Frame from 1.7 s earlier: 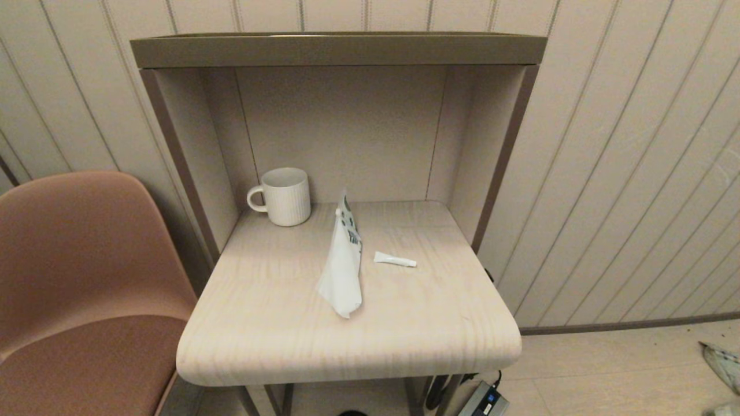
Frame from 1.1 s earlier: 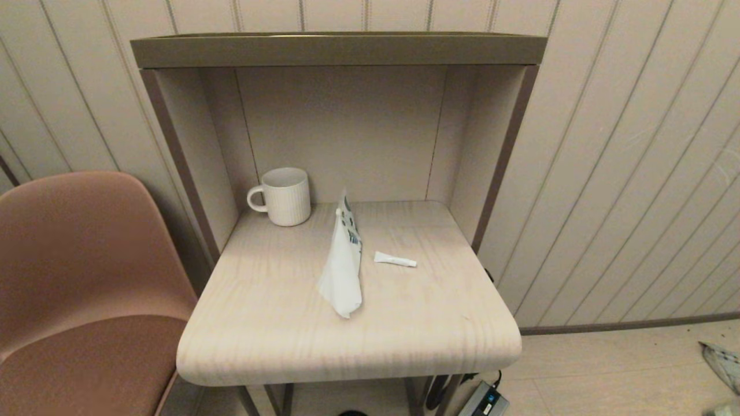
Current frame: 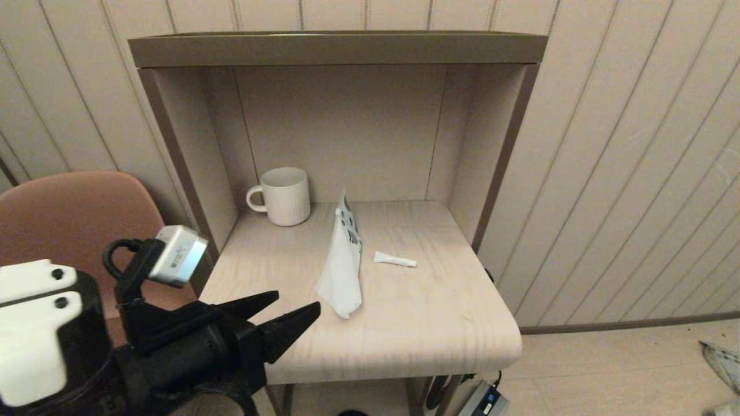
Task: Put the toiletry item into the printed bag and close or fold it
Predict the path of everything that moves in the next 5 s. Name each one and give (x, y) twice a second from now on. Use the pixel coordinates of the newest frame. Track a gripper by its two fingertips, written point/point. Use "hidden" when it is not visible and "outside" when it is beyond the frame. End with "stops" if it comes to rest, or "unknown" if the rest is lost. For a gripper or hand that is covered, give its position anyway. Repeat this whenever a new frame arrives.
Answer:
white zip bag with leaf print: (342, 259) (342, 259) (339, 257) (335, 256) (331, 257) (322, 278) (313, 299) (327, 305) (365, 295) (403, 285) (408, 285)
robot's left gripper: (279, 295)/(322, 306) (310, 287)/(369, 293) (322, 277)/(383, 279) (312, 275)/(369, 273) (332, 272)/(346, 271) (334, 270)/(335, 270) (306, 259)/(308, 260) (288, 382)/(289, 385) (372, 362)/(374, 365) (404, 311)/(405, 313) (378, 300)/(379, 302)

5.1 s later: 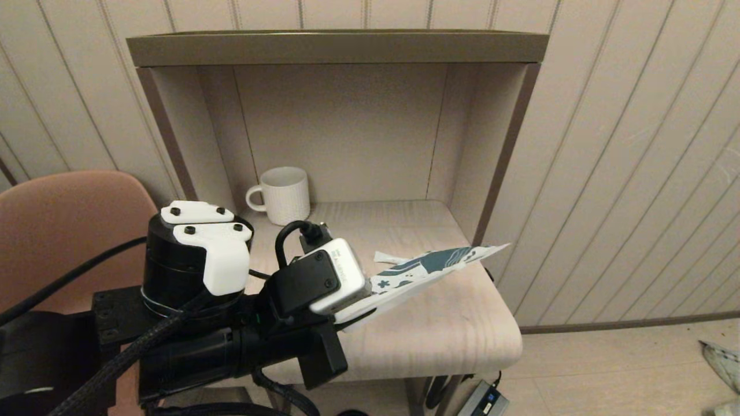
white zip bag with leaf print: (405, 287) (424, 305) (409, 300) (398, 287) (394, 280) (415, 321) (418, 334) (418, 335) (416, 347) (420, 347) (423, 344)
robot's left gripper: (378, 303)/(379, 305) (393, 319)/(394, 322) (364, 318)/(365, 320) (342, 288)/(343, 289) (347, 293)/(347, 294) (364, 331)/(364, 333) (364, 340)/(364, 342) (363, 335)/(363, 337) (366, 348)/(366, 350) stops
robot's right gripper: outside outside (572, 219)/(572, 219) (543, 214)/(541, 212) (517, 313)/(504, 275) (512, 332)/(495, 277) (512, 349)/(493, 284) (502, 380)/(481, 298) (500, 393)/(478, 305) (495, 392)/(475, 306) (494, 388)/(475, 304)

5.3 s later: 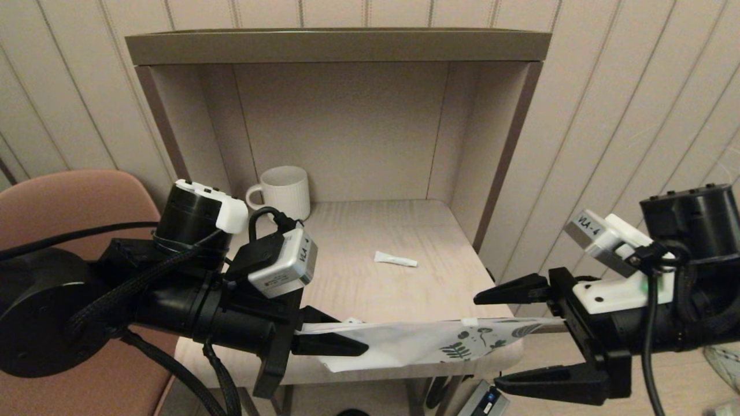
white zip bag with leaf print: (425, 343) (425, 342) (425, 342) (421, 337) (416, 331) (413, 327) (413, 327) (414, 327) (416, 329) stops
robot's left gripper: (370, 342)/(370, 344) (371, 341)/(371, 343) (371, 341)/(371, 343) (368, 338)/(369, 340) (366, 331)/(366, 333) (364, 327)/(364, 329) (365, 327)/(365, 330) (365, 328)/(366, 331) (367, 331)/(367, 333) stops
robot's right gripper: (495, 387)/(475, 303) (493, 386)/(476, 302) (492, 385)/(475, 302) (490, 383)/(475, 301) (490, 383)/(475, 301) (490, 383)/(475, 302) (490, 383)/(475, 302) (488, 381)/(475, 301) (485, 371)/(474, 295) (483, 374)/(472, 297) (479, 349)/(474, 313)

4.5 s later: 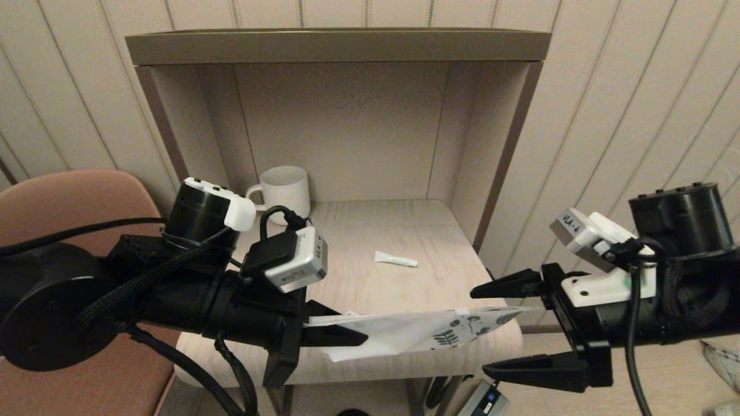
white zip bag with leaf print: (419, 332) (420, 332) (421, 333) (423, 330) (419, 333) (392, 356) (373, 321) (364, 309) (362, 307) (358, 304) (356, 300)
robot's left gripper: (369, 333)/(370, 335) (371, 332)/(371, 334) (373, 337)/(373, 339) (372, 310)/(376, 349) (331, 239)/(340, 297) (356, 233)/(366, 303) (371, 228)/(384, 291) (376, 218)/(390, 280) (380, 225)/(393, 290) (382, 233)/(394, 299) (383, 235)/(395, 300)
robot's right gripper: (483, 374)/(472, 297) (480, 350)/(474, 312) (476, 334)/(476, 331) (476, 335)/(476, 332) (474, 340)/(474, 337) (445, 364)/(445, 360) (428, 324)/(428, 321) (420, 315)/(420, 312) (415, 313)/(415, 310) (412, 311)/(412, 308) (411, 306)/(411, 304)

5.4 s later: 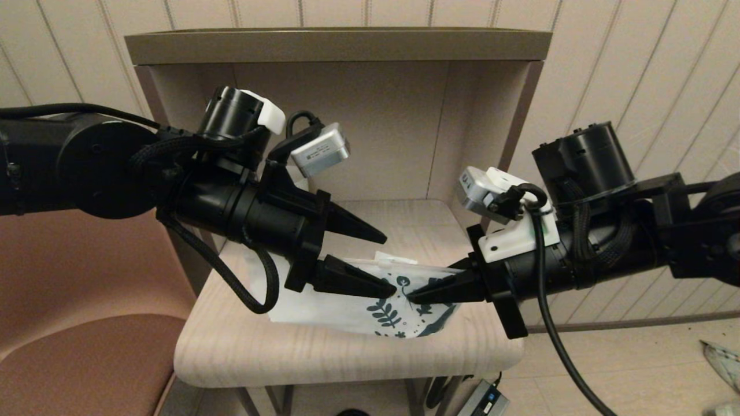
white zip bag with leaf print: (355, 295) (355, 295) (368, 299) (385, 302) (399, 303) (407, 304) (401, 300) (395, 296) (391, 296) (390, 295) (396, 290)
robot's left gripper: (386, 237)/(397, 289) (391, 259)/(392, 262) (391, 263)/(391, 266) (378, 270)/(378, 273) (358, 271)/(358, 273) (333, 267)/(333, 270) (336, 264)/(336, 266) (339, 267)/(339, 270) (357, 273)/(358, 276) (353, 270)/(353, 273) (345, 265)/(346, 270)
robot's right gripper: (409, 301)/(409, 299) (408, 301)/(408, 298) (413, 302)/(413, 300) (442, 302)/(442, 299) (460, 308)/(460, 306) (469, 309)/(469, 307) (451, 307)/(450, 304) (435, 307)/(435, 305) (420, 302)/(420, 300) (421, 303)/(421, 301) (427, 306)/(427, 303)

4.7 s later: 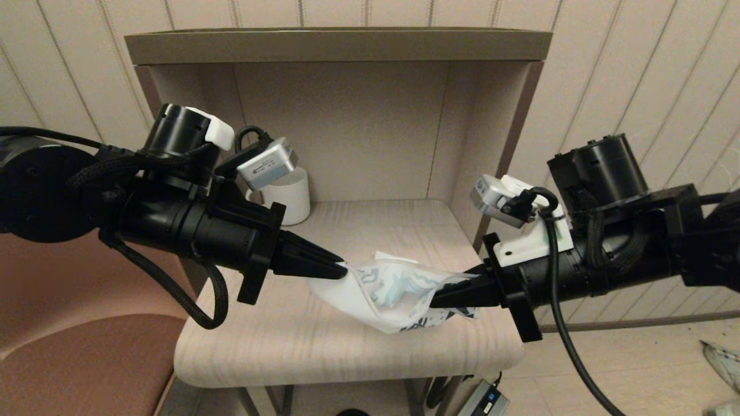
white zip bag with leaf print: (390, 295) (401, 286) (413, 278) (446, 259) (500, 221) (516, 206) (517, 206) (511, 213) stops
robot's left gripper: (346, 265)/(347, 268) (345, 255)/(348, 279) (339, 228)/(345, 272) (298, 211)/(307, 244) (337, 245)/(349, 281) (367, 258)/(374, 273) (390, 258)/(390, 259) (389, 246)/(400, 268) (391, 245)/(406, 275) (391, 250)/(404, 275) (396, 266)/(397, 267)
robot's right gripper: (425, 305)/(425, 302) (426, 305)/(426, 303) (432, 308)/(432, 306) (490, 272)/(490, 270) (548, 240)/(547, 238) (568, 223)/(568, 221) (564, 227)/(564, 225) (559, 233)/(559, 231) stops

